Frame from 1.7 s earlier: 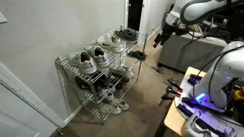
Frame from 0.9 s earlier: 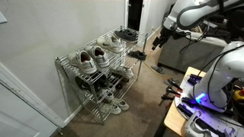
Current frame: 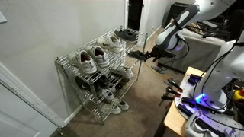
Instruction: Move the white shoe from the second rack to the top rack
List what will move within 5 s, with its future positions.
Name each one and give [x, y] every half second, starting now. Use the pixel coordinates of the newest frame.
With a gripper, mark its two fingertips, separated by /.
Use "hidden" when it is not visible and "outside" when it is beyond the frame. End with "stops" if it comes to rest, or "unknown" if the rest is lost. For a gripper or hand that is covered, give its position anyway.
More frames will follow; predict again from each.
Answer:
gripper: [153, 62]/[145, 61] [151, 63]/[142, 61] [151, 64]/[142, 62] [146, 65]/[137, 64] [135, 72]/[127, 70] [134, 68]/[126, 65] [133, 68]/[126, 65] [131, 68]/[124, 65] [131, 67]/[123, 64] [135, 69]/[127, 67] [136, 72]/[128, 71]

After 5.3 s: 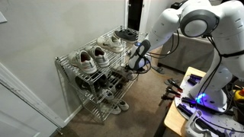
white sneaker: [122, 71] [122, 71] [122, 71] [121, 71] [122, 71] [128, 69] [135, 65] [141, 62] [146, 59] [148, 53] [146, 45]
gripper: [136, 73]/[128, 72] [133, 73]/[125, 71] [132, 73]/[128, 72] [132, 72]/[131, 71] [134, 72]/[133, 72] [141, 70]/[140, 70] [150, 62]/[149, 62] [157, 55]/[156, 55] [162, 53]/[161, 53] [163, 46]/[162, 47] [165, 38]/[164, 38]

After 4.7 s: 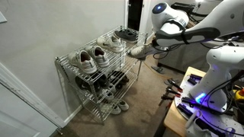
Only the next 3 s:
white sneaker: [147, 50] [145, 42] [138, 41] [129, 40] [122, 40] stops
gripper: [164, 44]/[163, 44] [165, 37]/[164, 37] [156, 39]/[155, 38] [144, 39]/[143, 39] [134, 42]/[133, 42] [130, 41]/[129, 40] [130, 40]/[125, 36]

